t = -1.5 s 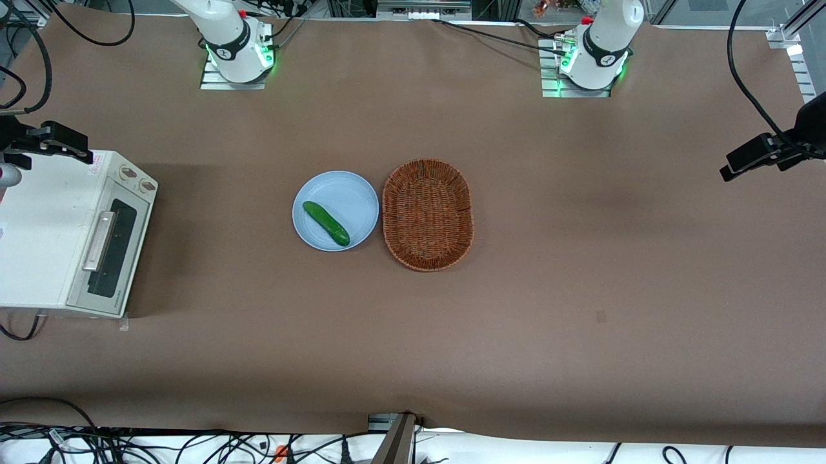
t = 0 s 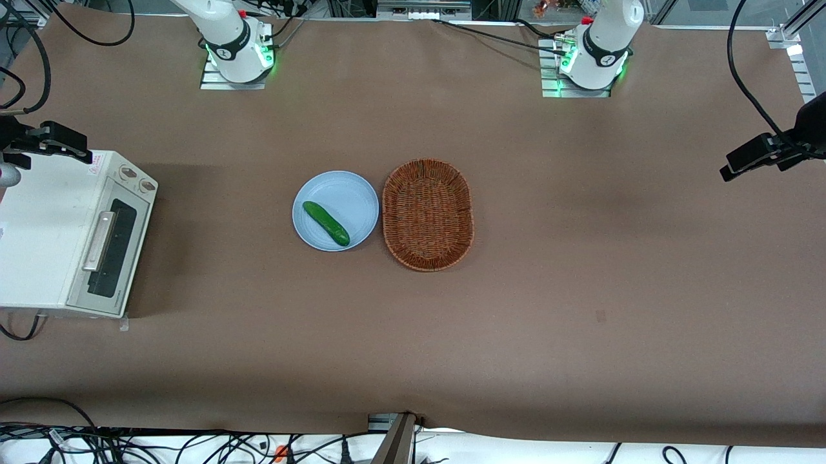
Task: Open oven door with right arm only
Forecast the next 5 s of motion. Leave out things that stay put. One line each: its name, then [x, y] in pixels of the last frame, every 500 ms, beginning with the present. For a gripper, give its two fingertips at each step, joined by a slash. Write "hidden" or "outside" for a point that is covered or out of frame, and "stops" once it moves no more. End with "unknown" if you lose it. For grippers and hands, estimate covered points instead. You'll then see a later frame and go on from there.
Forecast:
gripper: [32, 164]/[88, 159] [58, 167]/[110, 162] [123, 181]/[145, 177] [148, 208]/[149, 208] [128, 217]/[128, 217] [101, 218]/[101, 218] [88, 222]/[89, 222] [89, 223]/[89, 223] [92, 225]/[92, 225] [96, 228]/[97, 227] [98, 228]/[99, 228]

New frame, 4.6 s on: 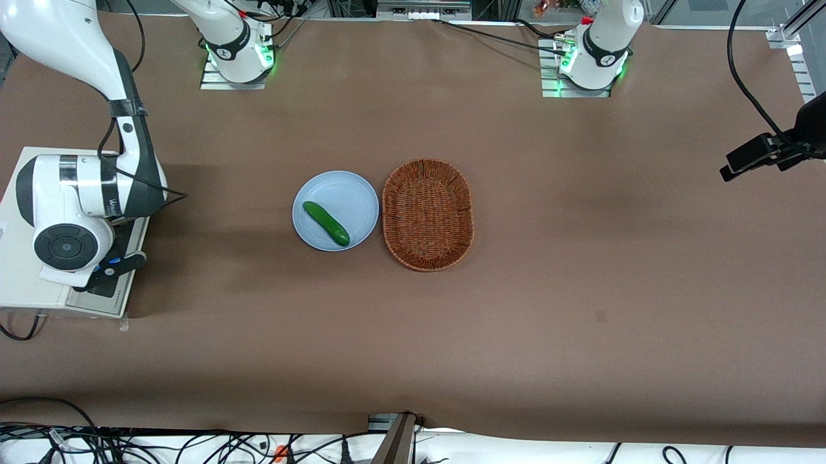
toaster oven door: [110, 247] [113, 247] [117, 247] [136, 250] [159, 257] [164, 260] stops
gripper: [96, 228]/[97, 228] [99, 228]/[100, 228] [113, 230]/[113, 230] [158, 242]/[159, 241] [195, 254]/[195, 253] [202, 256]/[203, 256] [205, 252]/[206, 252] [207, 245]/[207, 245] [191, 239]/[191, 239] [141, 208]/[155, 206] [90, 168]/[128, 163]

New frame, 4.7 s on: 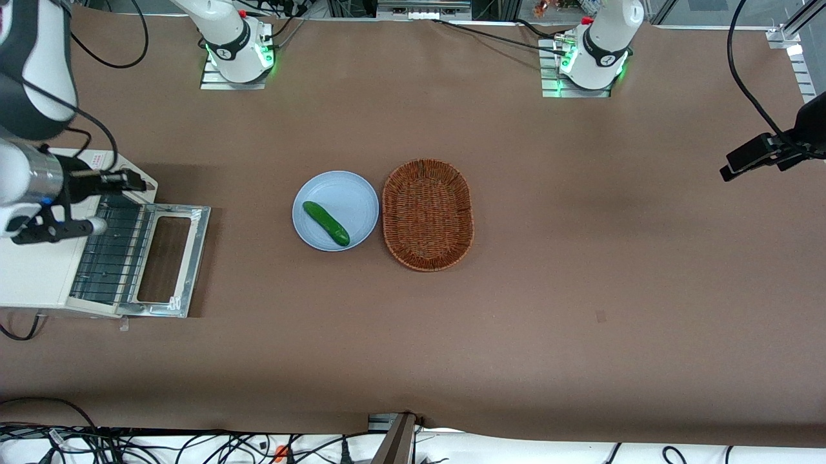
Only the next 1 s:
gripper: [121, 190]/[144, 187] [76, 159]/[122, 152] [50, 143]/[101, 138]

